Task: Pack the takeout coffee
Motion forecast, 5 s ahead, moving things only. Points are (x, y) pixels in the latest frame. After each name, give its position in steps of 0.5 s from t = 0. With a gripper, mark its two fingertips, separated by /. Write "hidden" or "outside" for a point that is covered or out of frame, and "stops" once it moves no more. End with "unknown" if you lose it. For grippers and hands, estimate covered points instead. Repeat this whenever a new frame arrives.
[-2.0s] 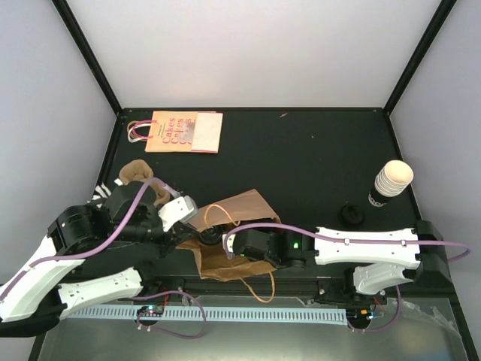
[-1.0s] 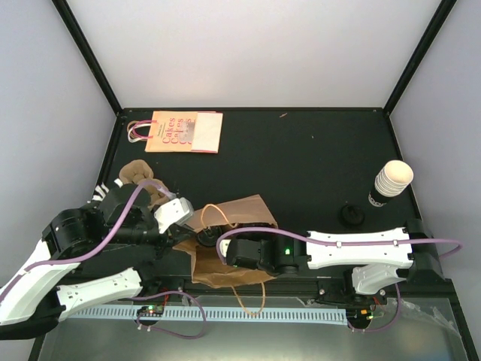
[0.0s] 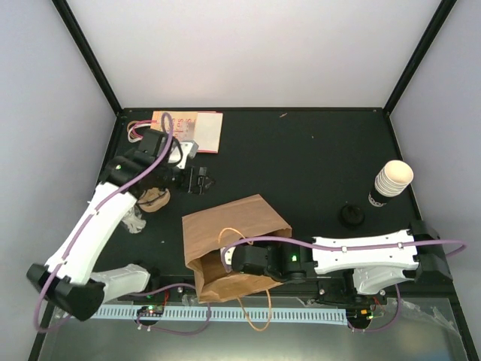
brown paper bag: (233, 247) (234, 249) (234, 249) (234, 249) (234, 249) (235, 248) (235, 247) (237, 247) (238, 247) (241, 247) (243, 248)
left gripper: (214, 180)/(212, 183) (229, 178)/(226, 182) (232, 182)/(229, 186) (232, 185)/(228, 188) (230, 188)/(226, 191) (229, 192)/(225, 195) (229, 196)/(224, 199) (231, 198)/(227, 201) stops

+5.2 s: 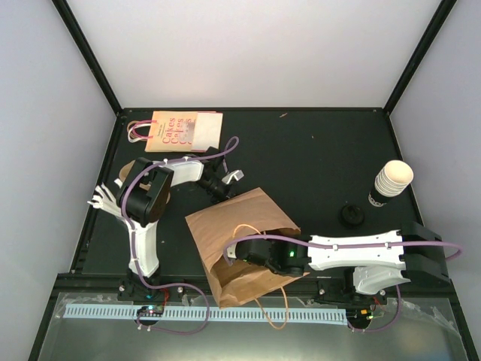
brown paper bag: (243, 247) (243, 248) (244, 248) (244, 248) (244, 247) (243, 247) (243, 248) (243, 250) (243, 250) (243, 245) (242, 226)
black-lidded coffee cup: hidden hidden hidden hidden hidden (218, 241) hidden hidden (218, 240) (217, 236) (216, 228)
left gripper: (234, 199)/(230, 202) (235, 199)/(231, 202) (236, 199)/(231, 202) (236, 199)/(232, 202) (241, 190)/(237, 194) (246, 188)/(242, 191) (249, 192)/(245, 195) (250, 195)/(247, 198) (252, 196)/(249, 199) (246, 169)/(243, 174) (223, 134)/(221, 140)

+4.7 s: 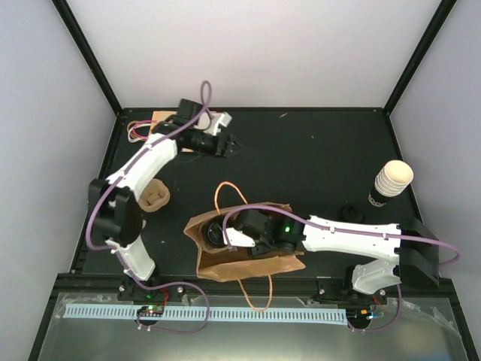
brown paper bag: (243, 241) (241, 212) (236, 204) (238, 202) (242, 202) (239, 202) (236, 202) (235, 203) (234, 203) (234, 203) (238, 209)
black-lidded coffee cup: (216, 233) (217, 223) (216, 216) (217, 215) (218, 214) (217, 214) (215, 215) hidden hidden (216, 213) (219, 220)
pulp cup carrier: (232, 232) (234, 222) hidden hidden hidden hidden hidden hidden hidden hidden hidden
left gripper: (240, 144)/(237, 152) (208, 124)/(207, 129) (201, 141)/(200, 146) (200, 159)/(198, 163) (199, 168)/(197, 172) (198, 192)/(197, 196) (201, 193)/(199, 198) (189, 195)/(186, 201) (185, 196)/(182, 202) stops
right gripper: (238, 231)/(262, 227) (239, 223)/(263, 220) (238, 215)/(262, 211) (239, 213)/(263, 209) (241, 212)/(265, 208) (239, 212)/(263, 208) (237, 213)/(261, 208) (237, 213)/(261, 209) (237, 214)/(261, 210) (237, 214)/(261, 211) (238, 219)/(266, 216)

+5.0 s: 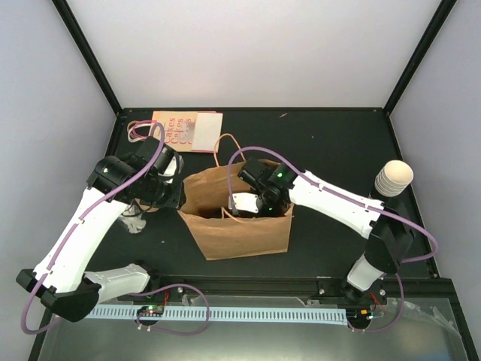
brown paper bag: (238, 210) (237, 211) (235, 212) (232, 213) (230, 215) (233, 220) (232, 213) (231, 200) (248, 175) (256, 165) (255, 165)
black-lidded coffee cup: (219, 220) (222, 220) (219, 223) (215, 223) (215, 222) (220, 216) (225, 204) (231, 192) hidden (241, 167) (241, 167)
pulp cup carrier: hidden hidden hidden hidden hidden (236, 226) (237, 218) (238, 208) hidden hidden hidden
left gripper: (186, 198)/(183, 203) (186, 198)/(182, 204) (187, 197)/(183, 203) (187, 196)/(183, 202) (185, 197)/(181, 202) (191, 188)/(187, 194) (202, 170)/(197, 175) (213, 149)/(208, 154) (224, 128)/(220, 134) (209, 124)/(203, 137) (167, 159)/(158, 172)
right gripper: (238, 219)/(266, 216) (237, 218)/(267, 216) (233, 222)/(264, 223) (222, 213)/(254, 222) (234, 183)/(261, 205) (253, 187)/(278, 211) (264, 184)/(285, 211) (271, 177)/(288, 206) (277, 174)/(290, 203) (280, 174)/(292, 202) (279, 178)/(292, 206)

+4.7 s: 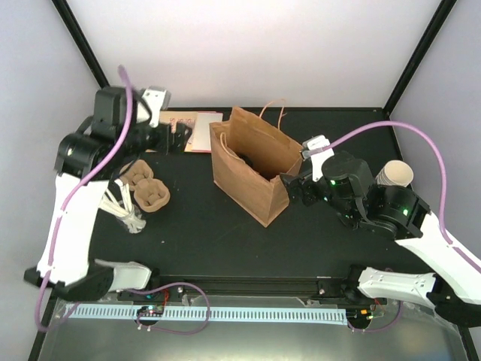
white wrapped straw: (117, 208) (117, 208) (117, 208) (117, 208) (117, 208) (117, 208) (117, 208) (118, 208) (118, 205) (128, 195) (152, 178)
white wrapped straw: (120, 206) (120, 206) (120, 206) (120, 206) (120, 206) (120, 206) (120, 206) (120, 206) (117, 202) (115, 189) (134, 167)
left gripper: (192, 129)/(185, 148) (145, 185)/(135, 194) (134, 193)/(120, 198) (132, 191)/(117, 195) (131, 190)/(116, 194) (130, 190)/(115, 194) (126, 190)/(116, 193) (120, 192)/(116, 194) (113, 192)/(110, 195) (105, 185)/(104, 189) (110, 172)/(110, 178)
right gripper: (280, 174)/(292, 202) (278, 181)/(293, 209) (277, 184)/(293, 212) (276, 185)/(293, 213) stops

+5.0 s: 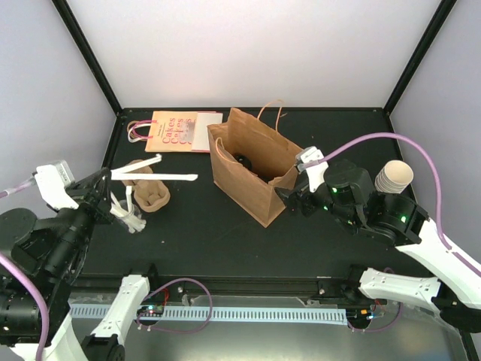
white wrapped straw: (154, 177) (187, 148) (209, 126) (233, 131) (244, 135) (243, 134) (243, 136) (244, 148) (245, 162) (247, 168) hidden
white wrapped straw: (136, 165) (171, 126) (187, 105) (215, 111) (227, 121) (224, 124) (223, 128) (228, 139) (234, 153) (239, 161) hidden
left gripper: (111, 171)/(111, 177) (127, 133)/(127, 139) (154, 102)/(153, 107) (185, 102)/(184, 107) (204, 106)/(202, 111) (206, 108)/(203, 112) (207, 110)/(205, 115) (213, 122)/(211, 127) (221, 136)/(218, 141) (232, 133)/(231, 138) (194, 133)/(166, 127)
right gripper: (274, 188)/(293, 214) (298, 176)/(310, 206) (304, 174)/(315, 206) (306, 174)/(317, 206) (307, 174)/(317, 206) (307, 174)/(317, 206) (306, 174)/(317, 206) (305, 175)/(316, 207) (304, 176)/(315, 208) stops

